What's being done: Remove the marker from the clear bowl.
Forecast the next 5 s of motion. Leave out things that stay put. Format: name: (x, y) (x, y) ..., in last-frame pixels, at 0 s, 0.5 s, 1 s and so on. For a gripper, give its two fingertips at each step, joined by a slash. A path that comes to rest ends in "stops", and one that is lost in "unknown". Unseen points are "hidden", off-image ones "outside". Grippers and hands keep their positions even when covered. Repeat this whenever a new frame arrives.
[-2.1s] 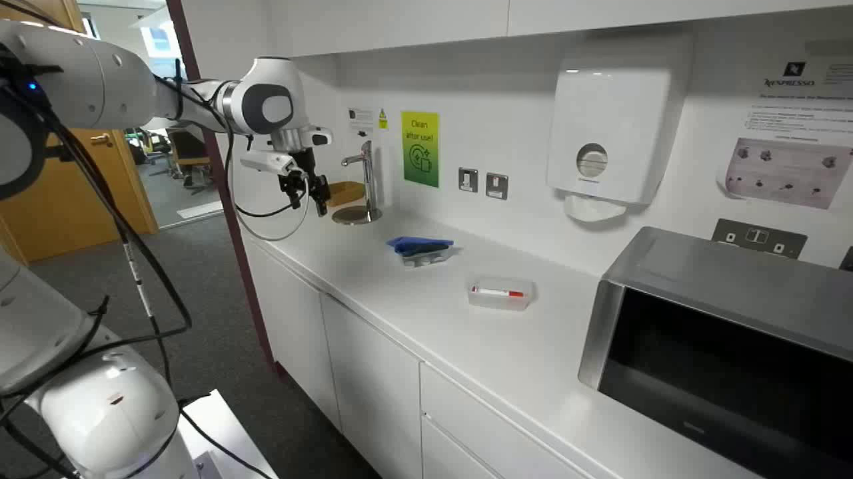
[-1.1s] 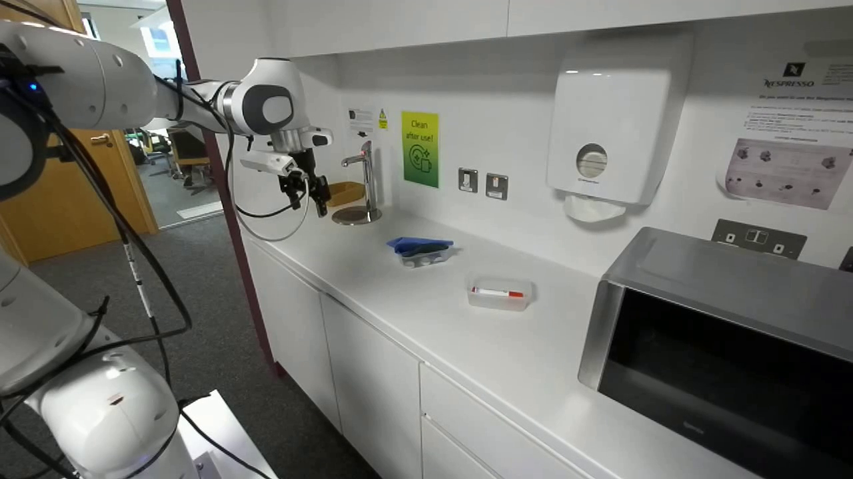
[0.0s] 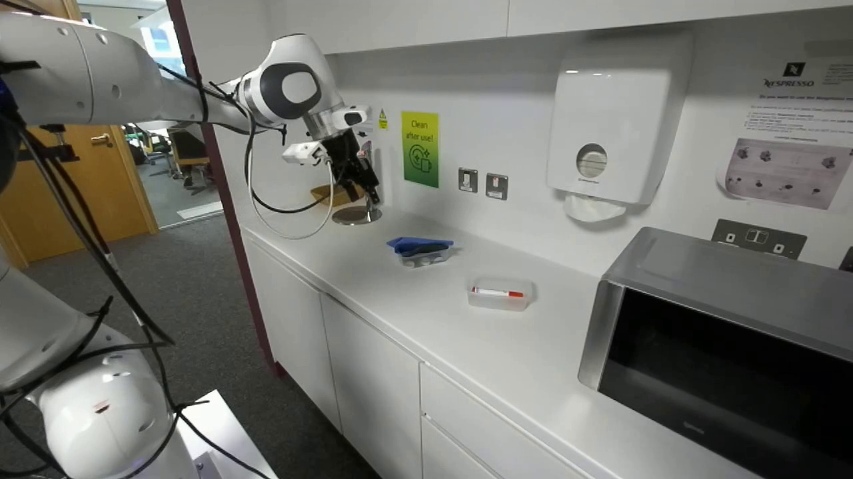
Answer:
gripper: (378, 205)/(358, 201) (405, 195)/(386, 182) (402, 195)/(383, 183) (412, 209)/(401, 192) (448, 225)/(448, 205) (474, 246)/(477, 226) (479, 266)/(481, 245) (478, 268)/(480, 247) (480, 273)/(482, 253) (489, 278)/(492, 261) (500, 293)/(502, 277)

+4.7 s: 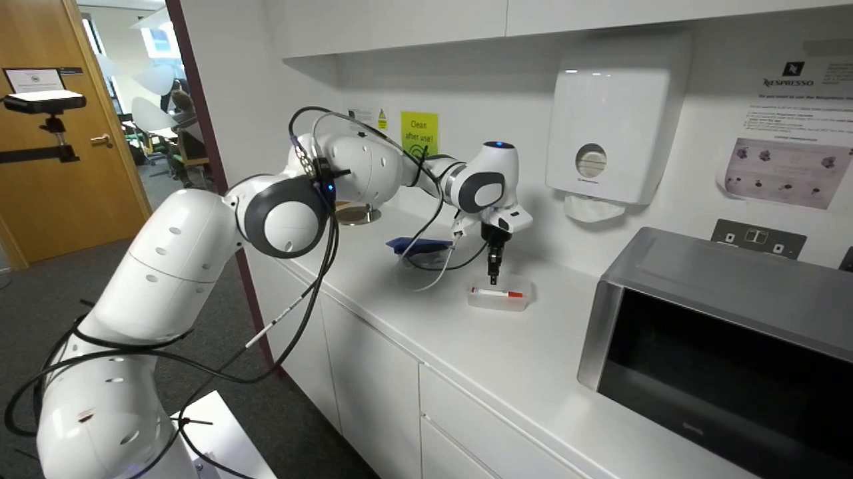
white marker with red cap: (497, 291) (497, 291) (497, 291) (497, 292) (499, 294) (500, 295) (501, 290) (492, 267) (476, 255) (461, 261) (457, 274)
gripper: (494, 284)/(496, 266) (501, 294)/(502, 279) (500, 292)/(501, 278) (498, 299)/(499, 286) (498, 302)/(500, 289) (500, 299)/(500, 295) (502, 295)/(503, 291) (496, 270)/(496, 266) (478, 256)/(478, 253) (461, 265)/(460, 261) (460, 282)/(458, 279)

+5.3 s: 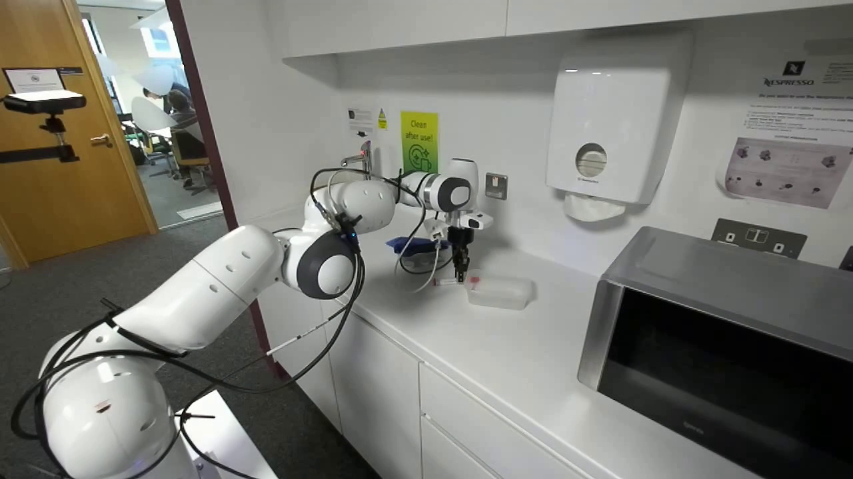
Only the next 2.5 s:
gripper: (460, 283)/(459, 280) (461, 283)/(458, 279) (464, 265)/(456, 254) (462, 244)/(453, 233) (460, 244)/(448, 233) (456, 235)/(443, 225)

